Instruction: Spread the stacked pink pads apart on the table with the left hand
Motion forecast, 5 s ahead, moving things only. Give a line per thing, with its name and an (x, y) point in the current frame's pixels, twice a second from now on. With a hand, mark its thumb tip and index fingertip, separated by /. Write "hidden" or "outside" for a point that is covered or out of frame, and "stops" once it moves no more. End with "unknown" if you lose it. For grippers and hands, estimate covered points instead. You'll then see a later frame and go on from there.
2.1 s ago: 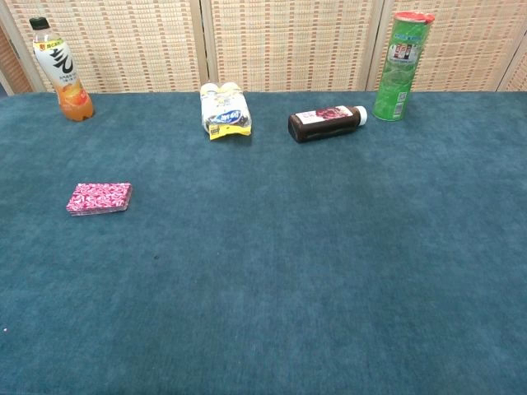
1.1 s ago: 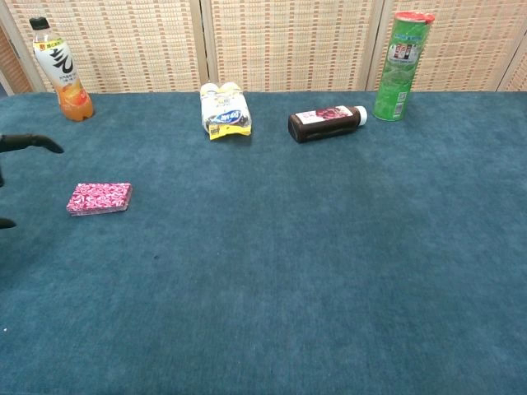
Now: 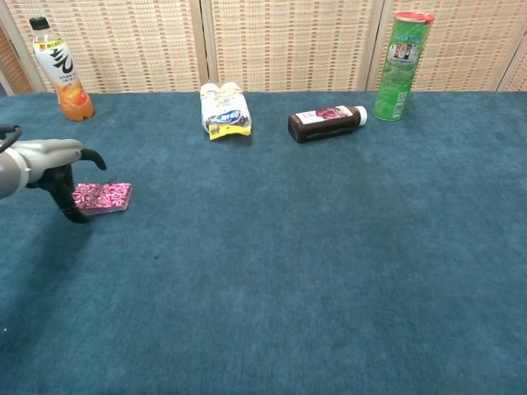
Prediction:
pink patterned pad: (100, 197) (100, 197) (100, 197) (100, 197) (100, 198) (100, 195) (82, 193) (8, 212) (3, 223) (8, 217) (8, 217)
left hand: (86, 221)/(104, 168) (98, 216)/(111, 171) (93, 219)/(102, 180) (100, 217)/(106, 183) (103, 213)/(107, 184) (104, 210)/(107, 181) (84, 211)/(91, 179) (6, 232)/(20, 197) (0, 242)/(12, 198) (30, 228)/(52, 177) (80, 214)/(96, 175)

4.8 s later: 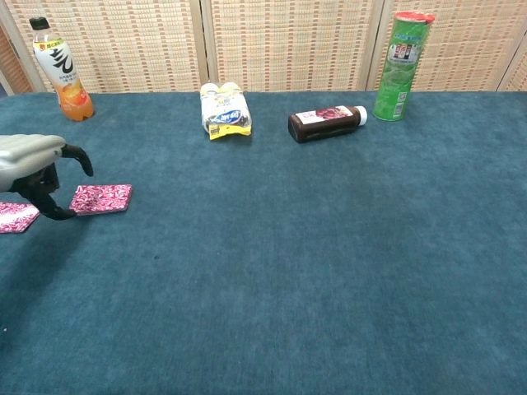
pink patterned pad: (100, 199) (100, 199) (100, 199) (100, 199) (100, 200) (100, 200) (100, 201) (100, 201) (97, 198) (54, 204) (9, 251)
left hand: (74, 214)/(91, 174) (90, 214)/(104, 177) (98, 213)/(107, 176) (101, 216)/(108, 179) (104, 218)/(109, 183) (104, 218)/(111, 186) (105, 217)/(112, 182) (105, 219)/(112, 187) (103, 216)/(109, 185) (58, 225)/(69, 187) (10, 273)/(15, 232)

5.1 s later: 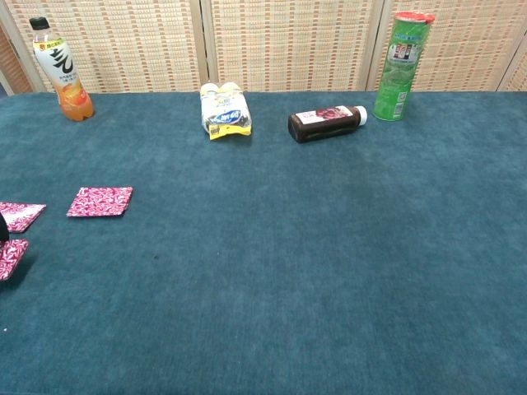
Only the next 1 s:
pink patterned pad: (0, 261) (2, 272) (2, 272)
left hand: (0, 282)/(4, 241) (0, 293)/(7, 248) outside

